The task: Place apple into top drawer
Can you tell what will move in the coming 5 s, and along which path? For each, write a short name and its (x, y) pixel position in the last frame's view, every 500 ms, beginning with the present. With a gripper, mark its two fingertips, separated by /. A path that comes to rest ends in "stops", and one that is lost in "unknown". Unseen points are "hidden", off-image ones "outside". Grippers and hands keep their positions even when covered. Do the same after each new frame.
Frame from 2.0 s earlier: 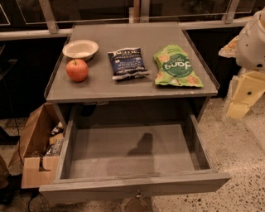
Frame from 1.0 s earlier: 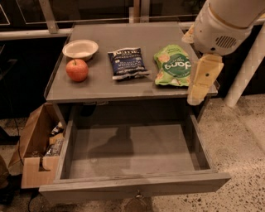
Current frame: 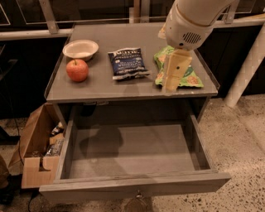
robot gripper: (168, 93)/(160, 36) (155, 88)/(152, 37) (148, 83)/(146, 35) (141, 80)/(139, 33) (132, 77)/(130, 32) (124, 75)/(122, 32) (118, 73)/(116, 31) (116, 78)/(114, 35) (115, 77)/(112, 34) (112, 77)/(107, 33) (106, 77)/(97, 32)

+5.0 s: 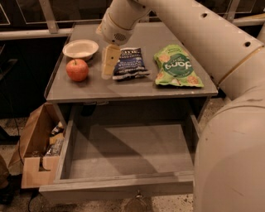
robot gripper: (106, 77)/(97, 32) (106, 78)/(98, 34) (104, 74)/(96, 32) (99, 76)/(93, 34) (92, 76)/(86, 33) (90, 76)/(85, 33) (86, 77)/(80, 35) (82, 81)/(78, 39) (81, 88)/(77, 46) (81, 87)/(77, 47) (79, 86)/(76, 51)

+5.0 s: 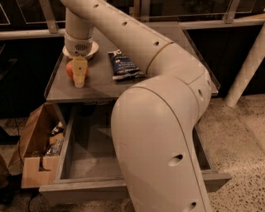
red apple: (77, 70) (77, 72) (77, 72) (77, 72) (77, 73) (84, 69) (99, 69) (106, 73) (113, 77) (120, 84) (128, 99)
robot gripper: (79, 86)/(76, 51) (78, 82)/(75, 62) (78, 82)/(75, 63) (78, 82)/(75, 63) (77, 82)/(74, 64) (84, 80)/(81, 60) (99, 80)/(96, 60) (105, 84)/(103, 63) (111, 89)/(111, 67) (118, 97)/(118, 74) (125, 113)/(127, 87)

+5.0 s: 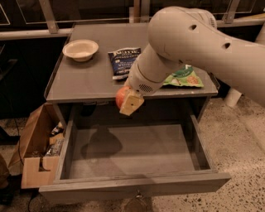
red apple: (128, 99) (135, 103) (150, 118) (159, 129) (157, 132) (153, 138) (149, 143) (145, 144) (143, 144) (143, 145) (144, 147)
robot gripper: (125, 113)/(127, 87) (130, 117)/(133, 92) (145, 132)/(149, 107) (154, 143)/(158, 118) (152, 146)/(156, 122) (148, 151)/(152, 128) (143, 155)/(148, 133) (140, 155)/(145, 135) (138, 155)/(143, 135) (138, 156)/(143, 136) (139, 158)/(144, 138)

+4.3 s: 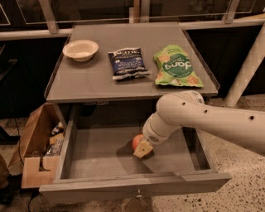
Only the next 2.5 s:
red apple: (142, 144) (143, 146) (144, 148) (145, 149) (143, 150) (142, 151)
robot gripper: (137, 155)/(142, 135) (139, 157)/(143, 137) (140, 159)/(144, 139) (140, 161)/(145, 140) (140, 165)/(145, 139) (140, 168)/(145, 137)

